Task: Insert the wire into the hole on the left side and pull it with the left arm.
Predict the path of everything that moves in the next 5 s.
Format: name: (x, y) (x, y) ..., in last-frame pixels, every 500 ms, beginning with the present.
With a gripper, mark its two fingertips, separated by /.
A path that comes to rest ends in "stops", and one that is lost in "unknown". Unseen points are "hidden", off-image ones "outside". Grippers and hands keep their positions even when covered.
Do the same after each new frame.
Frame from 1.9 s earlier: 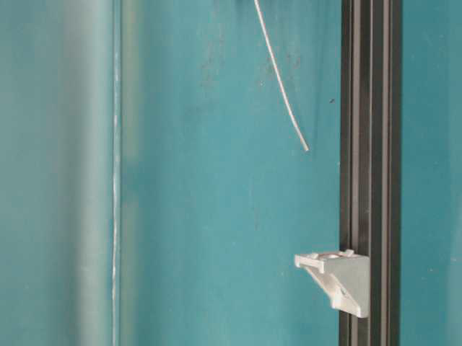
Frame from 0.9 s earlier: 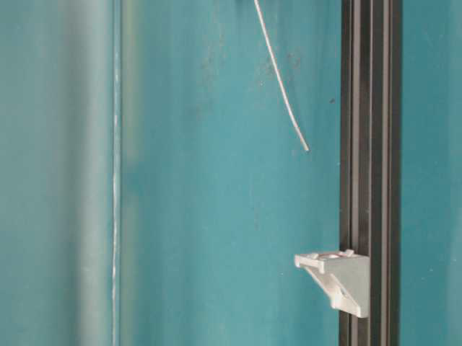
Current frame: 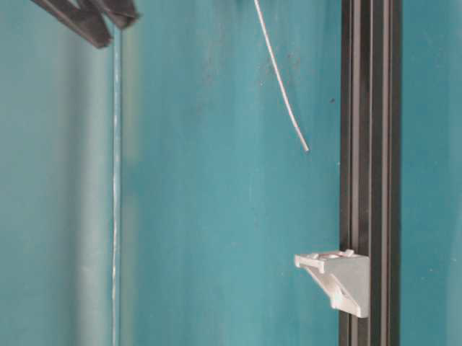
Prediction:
thin white wire: (279, 77) (279, 77) (279, 77) (279, 77) (279, 77) (273, 79) (271, 82) (227, 81) (175, 77) (169, 70) (191, 67)
right gripper: (104, 44)/(128, 24) (160, 47)/(191, 25) (201, 61)/(238, 41) (229, 72)/(269, 56) (244, 80)/(285, 65) (257, 77)/(277, 70) (266, 77)/(272, 74) (221, 70)/(227, 67) (167, 57)/(174, 53) (162, 38)/(168, 35) (187, 24)/(194, 21)

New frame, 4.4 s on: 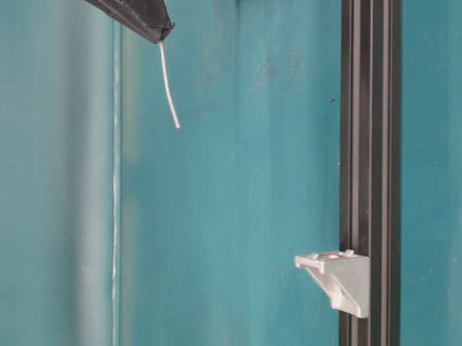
thin white wire: (165, 71) (187, 68) (209, 65) (252, 74) (303, 93) (319, 99) (325, 103) (327, 111) (332, 119) (338, 123) (341, 135)
right gripper: (157, 41)/(163, 37) (182, 27)/(189, 24) (207, 12)/(214, 10) (250, 22)/(259, 19) (301, 56)/(311, 53) (317, 71)/(326, 67) (323, 78)/(332, 75) (325, 91)/(334, 89) (329, 101)/(339, 99) (335, 105)/(345, 103) (338, 122)/(348, 120)

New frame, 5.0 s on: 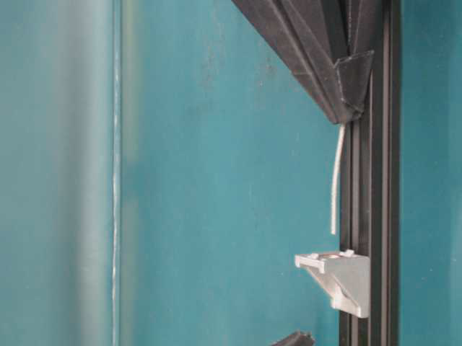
thin white wire: (341, 135) (345, 147) (348, 159) (346, 182) (346, 211) (344, 227) (339, 235) (334, 244) stops
right gripper: (338, 122)/(348, 120) (341, 138)/(350, 136) (343, 154)/(353, 151) (342, 179)/(352, 177) (341, 208)/(352, 207) (338, 224)/(349, 224) (334, 233)/(345, 233) (329, 242)/(340, 241) stops
left gripper: (305, 334)/(346, 345) (303, 333)/(346, 345) (302, 331)/(345, 345) (301, 329)/(345, 345) (301, 329)/(345, 345) (300, 327)/(344, 345) (298, 323)/(341, 345) (296, 319)/(339, 345) (305, 323)/(337, 342) (314, 327)/(334, 338) (323, 331)/(334, 335)

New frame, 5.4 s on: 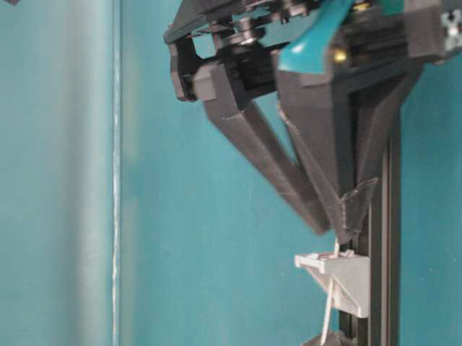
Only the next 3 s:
right gripper: (323, 232)/(346, 240) (292, 226)/(383, 248) (295, 222)/(387, 244) stops

